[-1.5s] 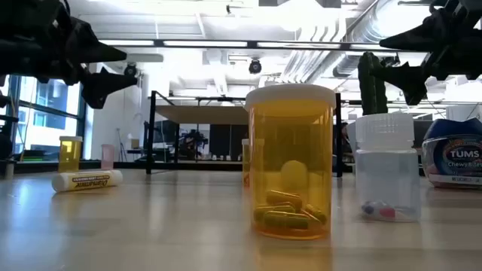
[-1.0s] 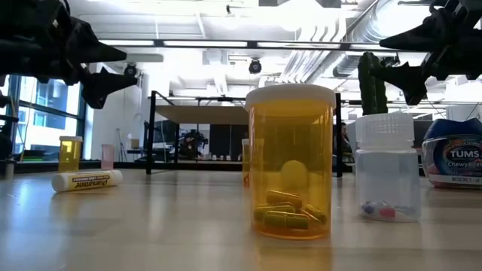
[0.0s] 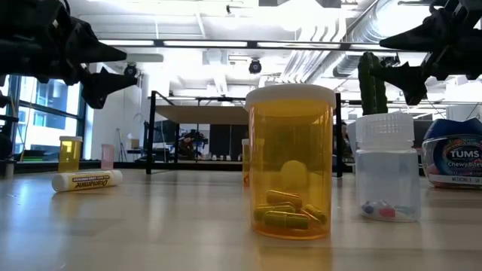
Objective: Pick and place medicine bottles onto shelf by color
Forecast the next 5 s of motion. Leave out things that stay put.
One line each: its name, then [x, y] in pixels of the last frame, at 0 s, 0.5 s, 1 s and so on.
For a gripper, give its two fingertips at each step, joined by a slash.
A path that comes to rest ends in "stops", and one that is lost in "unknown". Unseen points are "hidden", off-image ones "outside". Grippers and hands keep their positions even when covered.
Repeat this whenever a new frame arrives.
robot's right gripper: [378, 46]/[368, 72] [378, 46]/[368, 72] [378, 46]/[368, 72] [379, 46]/[368, 72] [390, 42]/[373, 74] [400, 52]/[392, 86] [399, 50]/[398, 79] [446, 80]/[442, 101] [458, 112]/[449, 122] [462, 138]/[452, 140] [477, 145]/[470, 146]

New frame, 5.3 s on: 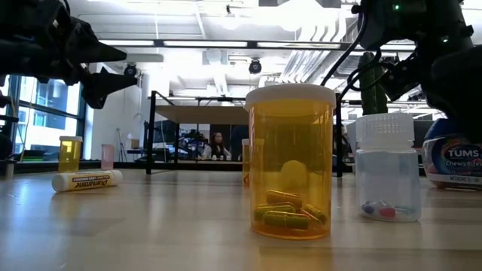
TUMS bottle with blue cap: [456, 154] [406, 110] [356, 66] [318, 44] [300, 59] [293, 79] [292, 90] [291, 90] [289, 93] stops
robot's left gripper: [137, 82]/[127, 59] [137, 85]/[131, 60] [138, 87]/[134, 63] [139, 84]/[135, 60] [139, 84]/[135, 58] [139, 84]/[135, 58] [139, 84]/[135, 58] [139, 84]/[135, 58] [139, 84]/[135, 58] [138, 85]/[136, 58] [136, 99]/[137, 73]
robot's right gripper: [479, 144]/[474, 145] [434, 93]/[438, 101] [360, 40]/[369, 52] [320, 32]/[327, 41] [304, 55]/[308, 59] [299, 78]/[302, 80] [298, 89]/[300, 91] [295, 91]/[296, 93] [295, 91]/[297, 94] [292, 87]/[295, 89] [291, 75]/[294, 77]

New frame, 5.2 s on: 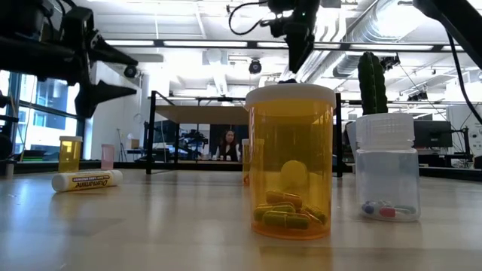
amber pill bottle: [70, 156] [70, 156] [70, 156] [70, 156] [70, 156] [70, 156] [69, 156] [68, 156] [60, 156] [83, 123] [139, 74]
robot's left gripper: [137, 90]/[139, 64] [132, 43]/[128, 14] [127, 46]/[117, 20] [109, 88]/[94, 72] [95, 112]/[71, 100] [86, 143]/[62, 141] [81, 148]/[59, 148] [76, 148]/[63, 148] [68, 148]/[57, 147] [86, 117]/[77, 112] [145, 64]/[142, 58]
robot's right gripper: [291, 71]/[295, 73] [300, 51]/[305, 52] [315, 24]/[322, 26] [318, 18]/[326, 21] stops

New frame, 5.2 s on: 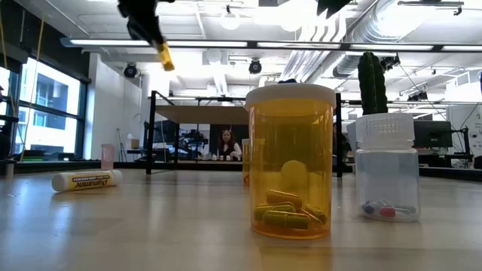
amber pill bottle: [163, 56] [177, 48] [188, 65] [187, 93] [186, 97] stops
robot's left gripper: [163, 50]/[162, 44] [173, 41]/[177, 39] [187, 62]/[192, 60] [184, 91]/[189, 90] [183, 96]/[187, 95] [182, 97]/[188, 96] [185, 90]/[191, 88] [179, 68]/[185, 65] [177, 47]/[182, 39] [173, 32]/[172, 17] [159, 46]/[155, 30]
robot's right gripper: [317, 18]/[325, 21] [317, 18]/[325, 21] [317, 18]/[325, 21] [317, 18]/[325, 21] [317, 18]/[325, 21] [317, 18]/[325, 21] [317, 18]/[325, 21] [317, 18]/[325, 21] [311, 11]/[319, 19] [315, 15]/[322, 24] [309, 21]/[318, 35]

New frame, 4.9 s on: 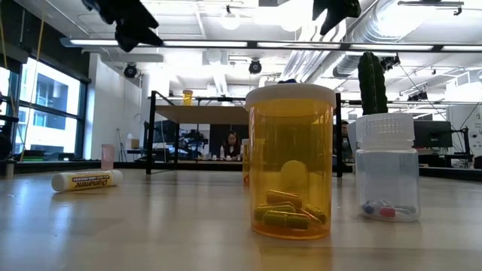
amber pill bottle: [253, 163] [253, 163] [253, 163] [253, 163] [253, 163] [253, 163] [252, 160] [244, 148] [240, 110] [236, 73] [246, 83]
robot's left gripper: [161, 43]/[157, 28] [151, 52]/[142, 34] [149, 54]/[141, 35] [149, 55]/[141, 37] [149, 56]/[142, 39] [149, 56]/[141, 39] [147, 58]/[140, 41] [148, 59]/[141, 43] [149, 62]/[143, 47] [151, 65]/[146, 51] [152, 68]/[150, 55]
robot's right gripper: [314, 22]/[322, 35] [277, 15]/[287, 37] [263, 36]/[273, 56] [247, 93]/[259, 104] [238, 130]/[252, 136] [240, 143]/[251, 146] [242, 144]/[249, 146] [234, 130]/[240, 133] [226, 91]/[232, 95] [229, 59]/[234, 61] [244, 76]/[248, 77]

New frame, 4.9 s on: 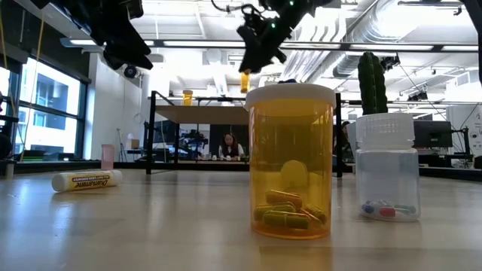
amber pill bottle: [245, 81] [250, 93] [247, 97] stops
robot's left gripper: [152, 67]/[150, 54] [152, 69]/[151, 56] [152, 69]/[151, 56] [151, 70]/[150, 58] [139, 80]/[140, 68] [97, 98]/[101, 95] [98, 112]/[111, 109] [95, 130]/[109, 130] [101, 144]/[116, 144] [105, 150]/[117, 151] [107, 151]/[113, 151]
robot's right gripper: [240, 71]/[245, 73] [245, 83]/[249, 86] [240, 91]/[244, 93] [240, 91]/[246, 94] [236, 82]/[244, 87] [232, 54]/[240, 59] [236, 50]/[242, 55] stops

